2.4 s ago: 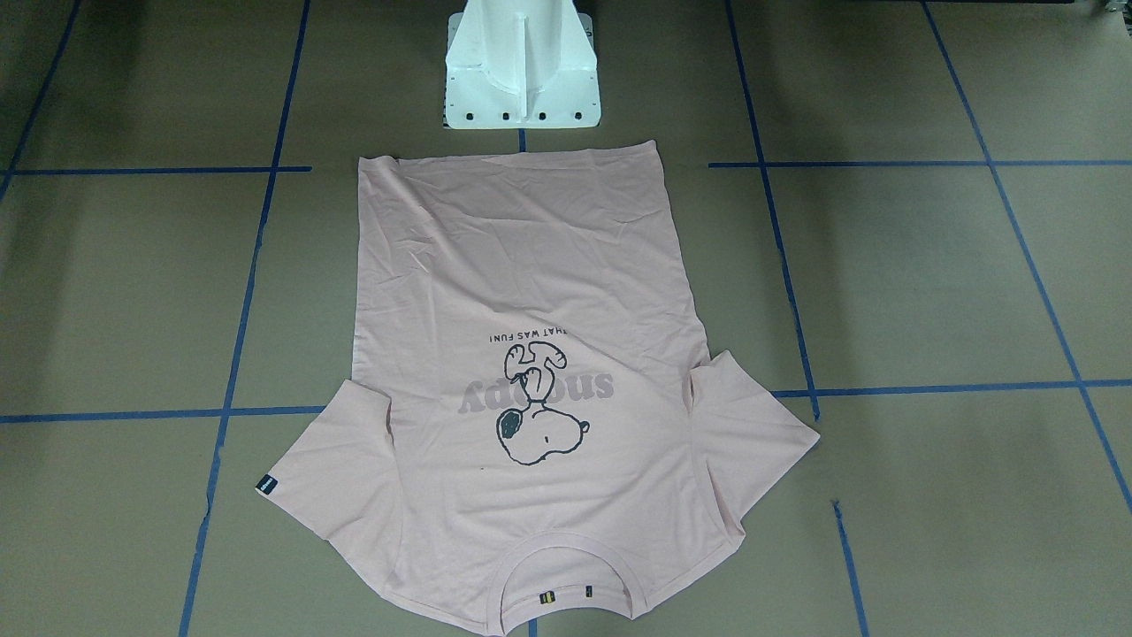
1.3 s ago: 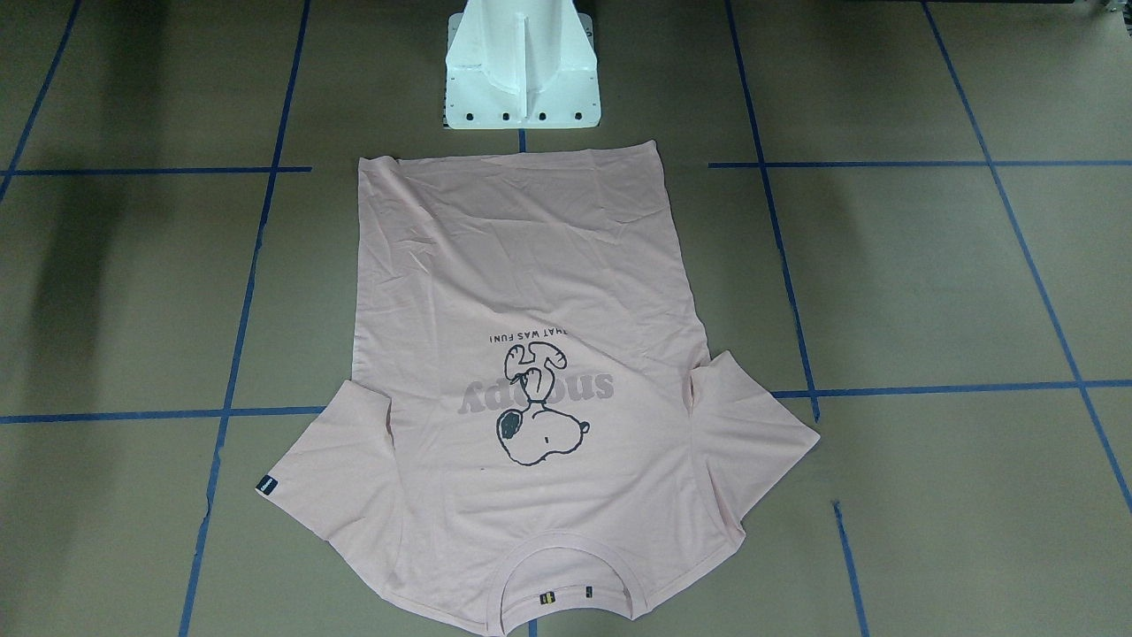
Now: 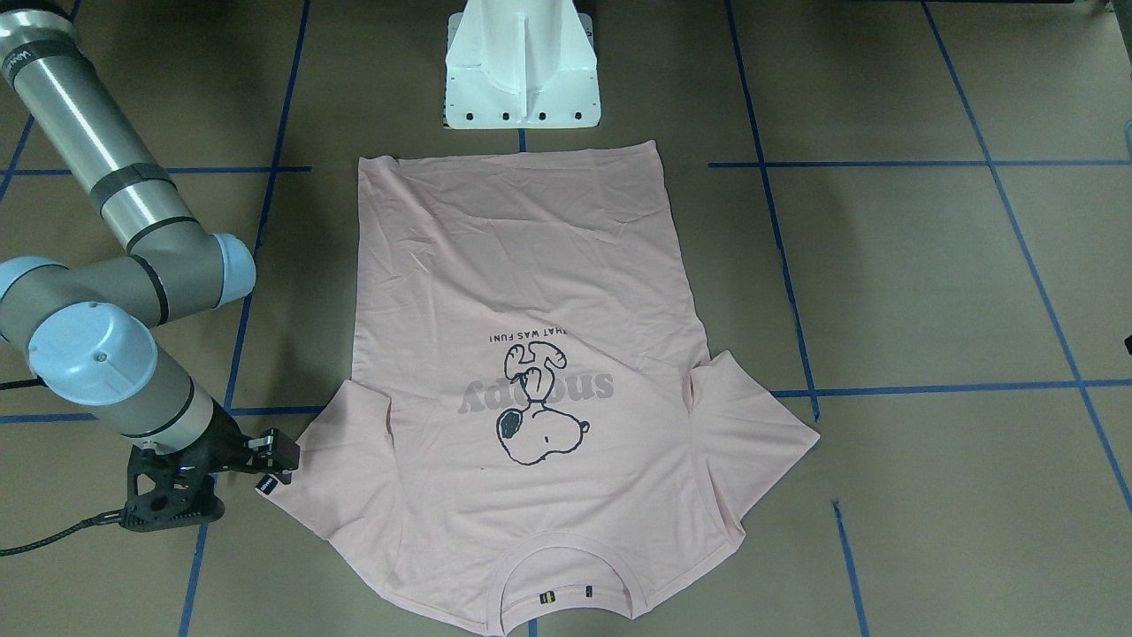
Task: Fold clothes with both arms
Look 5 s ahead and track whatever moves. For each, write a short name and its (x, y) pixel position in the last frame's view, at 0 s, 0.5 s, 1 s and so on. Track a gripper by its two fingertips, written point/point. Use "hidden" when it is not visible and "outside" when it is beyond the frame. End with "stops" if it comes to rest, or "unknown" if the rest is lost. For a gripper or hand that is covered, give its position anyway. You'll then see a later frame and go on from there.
robot's left gripper: outside outside outside outside outside outside outside outside/(1092, 376) (965, 419)/(895, 415) (859, 425)/(794, 426) (839, 435)/(780, 435)
robot's right gripper: (288, 485)/(215, 497) (304, 487)/(236, 498) (294, 490)/(252, 497) (286, 494)/(269, 497) (307, 497)/(306, 497) (408, 472)/(407, 473) (455, 480)/(454, 480) (478, 472)/(440, 480) (454, 433)/(380, 435) (326, 451)/(248, 454) (295, 457)/(215, 460)

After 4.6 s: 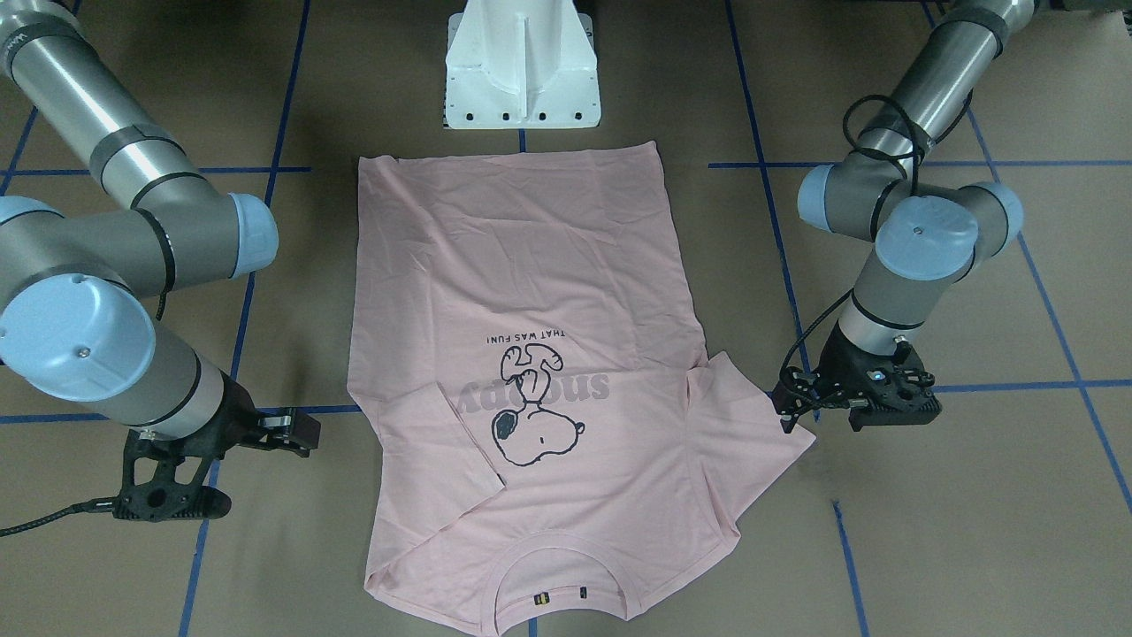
robot's left gripper: (852, 429)/(788, 430) (837, 436)/(779, 435) (824, 438)/(785, 438) (798, 439)/(797, 439) (713, 418)/(712, 418) (621, 436)/(619, 436) (615, 423)/(572, 428) (654, 335)/(591, 338) (703, 249)/(639, 245) (715, 230)/(651, 227) (714, 230)/(651, 226)
robot's right gripper: (310, 454)/(232, 457) (294, 457)/(215, 461) (294, 457)/(215, 461) (293, 457)/(213, 461) (291, 456)/(212, 460) (287, 456)/(209, 461) (297, 447)/(220, 454) (321, 342)/(253, 345) (357, 222)/(299, 219) (389, 178)/(336, 175) (387, 179)/(335, 175)

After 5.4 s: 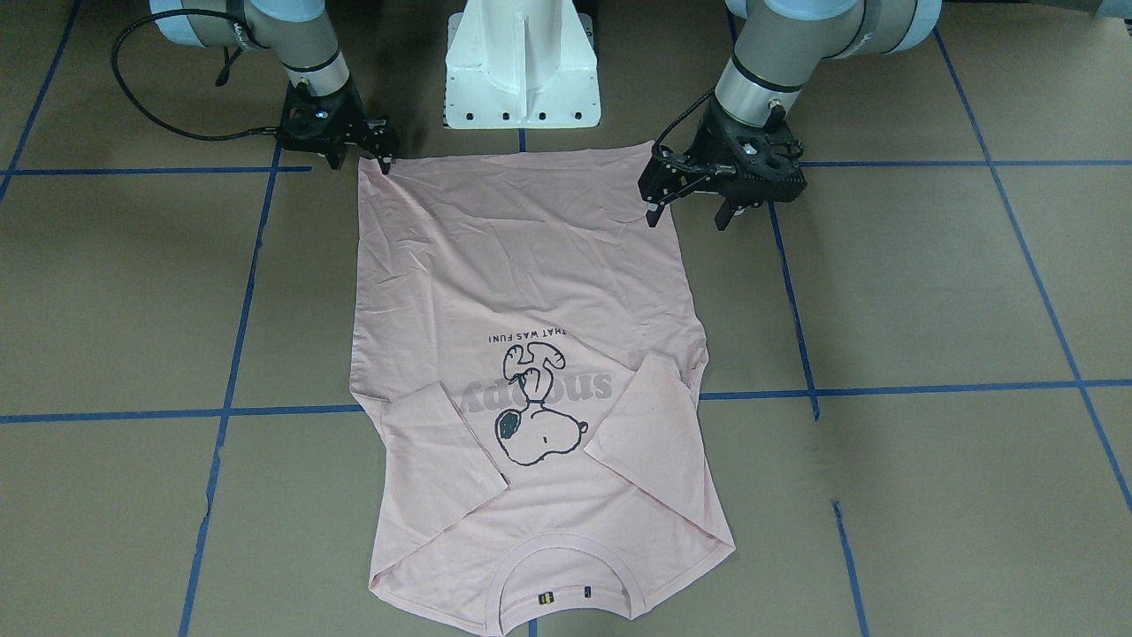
pink Snoopy T-shirt: (534, 389) (534, 389) (534, 389) (534, 389) (534, 389) (534, 389) (534, 389) (534, 389) (534, 389) (533, 373) (533, 356)
robot's left gripper: (715, 230)/(651, 226) (715, 230)/(651, 226) (714, 230)/(650, 226) (697, 203)/(639, 207) (676, 146)/(629, 159) (671, 144)/(629, 161) (670, 145)/(632, 161) (662, 150)/(638, 160) (651, 153)/(650, 153) (652, 131)/(652, 131) (654, 89)/(653, 89)
robot's right gripper: (387, 176)/(340, 173) (382, 175)/(350, 173) (369, 173)/(368, 173) (370, 173)/(369, 173) (371, 173)/(370, 173) (372, 172)/(371, 172) (372, 172)/(372, 172) (372, 172)/(371, 172) (370, 173)/(370, 173) (366, 168)/(364, 168) (345, 129)/(343, 129)

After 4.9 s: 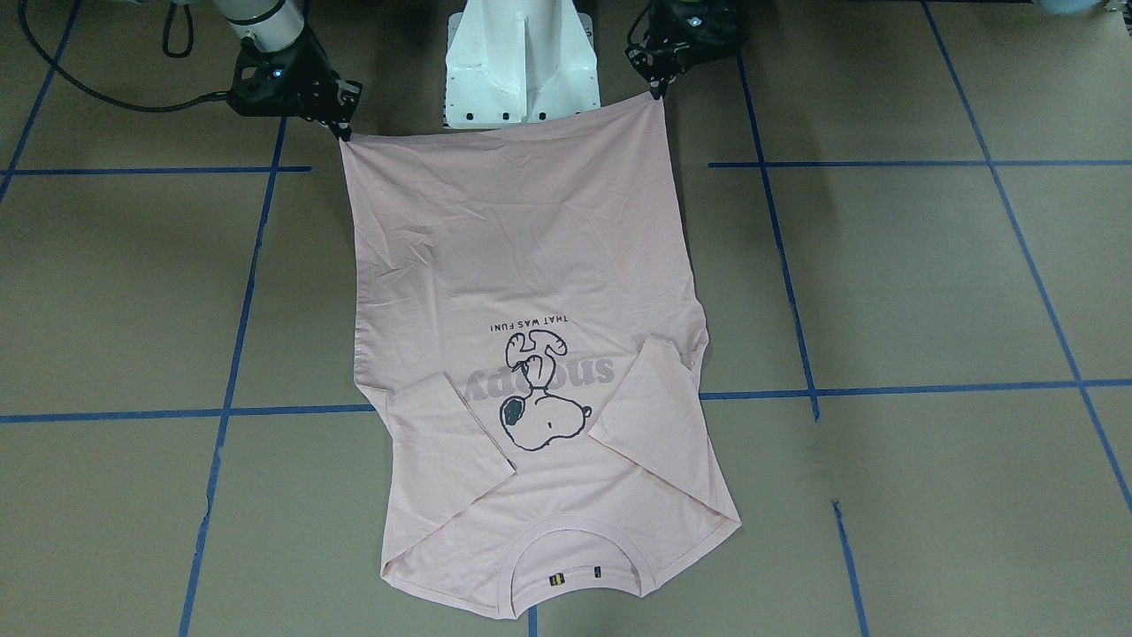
pink Snoopy T-shirt: (532, 359) (533, 347) (534, 334) (535, 328) (540, 350) (545, 371) (546, 376) (548, 380) stops
robot's left gripper: (656, 100)/(655, 100) (647, 36)/(647, 36) (655, 39)/(654, 39) (690, 140)/(689, 140) (726, 274)/(725, 274) (750, 405)/(749, 406) (763, 436)/(762, 437) (748, 441)/(747, 441) (761, 437)/(736, 444) (778, 423)/(716, 438) (771, 410)/(707, 423)
robot's right gripper: (349, 143)/(348, 143) (338, 77)/(337, 77) (339, 101)/(338, 101) (342, 250)/(341, 250) (348, 388)/(347, 389) (370, 460)/(369, 460) (364, 472)/(362, 472) (368, 475)/(366, 475) (382, 468)/(356, 473) (401, 409)/(331, 418) (409, 324)/(345, 324)

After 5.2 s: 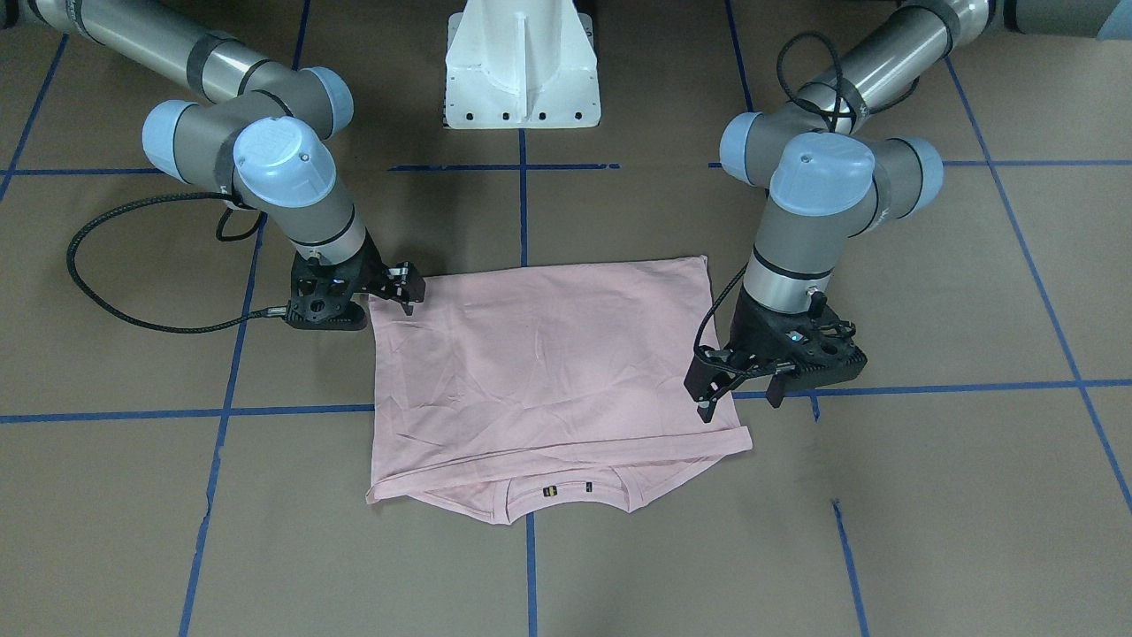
pink Snoopy T-shirt: (550, 384) (550, 384) (550, 384) (550, 384) (513, 357) (448, 289) (425, 261) (422, 256) (419, 250) (419, 250) (429, 256)
robot's left gripper: (770, 408)/(706, 421) (764, 395)/(700, 409) (763, 390)/(698, 404) (762, 390)/(698, 403) (761, 390)/(697, 403) (758, 387)/(693, 399) (733, 361)/(668, 371) (659, 251)/(605, 267) (610, 191)/(565, 212) (611, 200)/(570, 222) (608, 212)/(582, 226)
robot's right gripper: (411, 315)/(348, 314) (410, 303)/(350, 302) (401, 303)/(364, 303) (384, 302)/(383, 302) (358, 266)/(357, 266) (323, 158)/(322, 158) (347, 100)/(332, 101) (368, 136)/(312, 137) (349, 172)/(289, 173) stops

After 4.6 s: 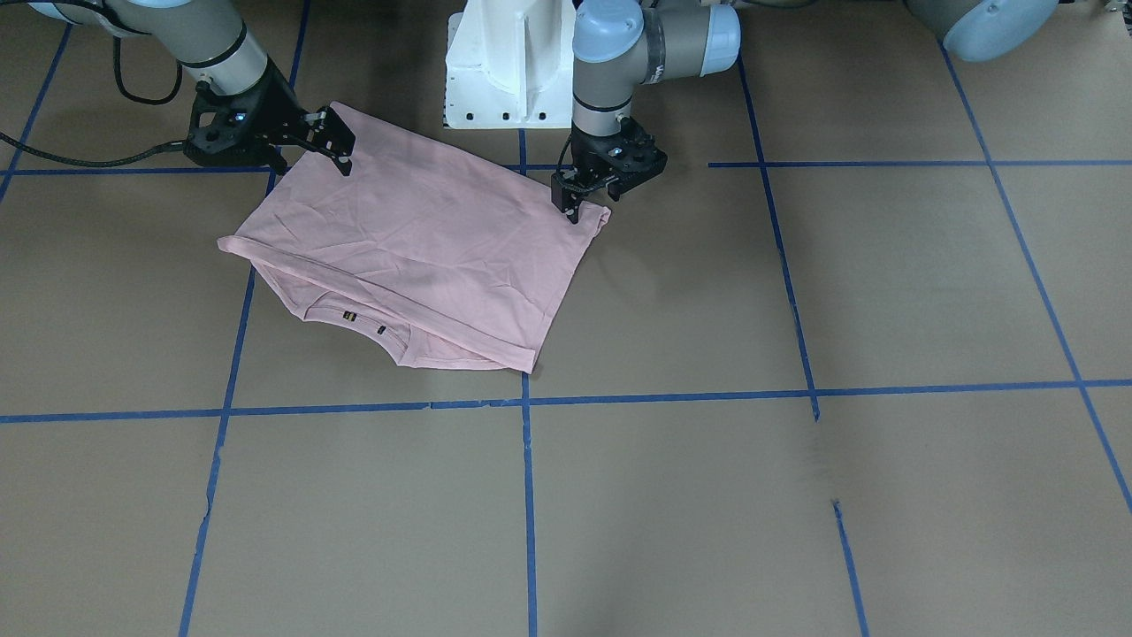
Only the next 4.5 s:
pink Snoopy T-shirt: (419, 250) (431, 258) (443, 266) (455, 274) (481, 308) (507, 344) (522, 364) stops
robot's left gripper: (612, 203)/(572, 224) (606, 215)/(586, 226) (606, 238)/(605, 239) (639, 297)/(638, 297) (658, 422)/(657, 422) (642, 498)/(641, 499) (661, 508)/(619, 518) (689, 397)/(631, 412) (667, 249)/(621, 271) (634, 194)/(596, 219)
robot's right gripper: (349, 175)/(288, 175) (349, 174)/(289, 175) (351, 173)/(290, 174) (351, 174)/(290, 175) (349, 177)/(289, 178) (346, 186)/(286, 185) (353, 188)/(293, 188) (351, 195)/(290, 194) stops

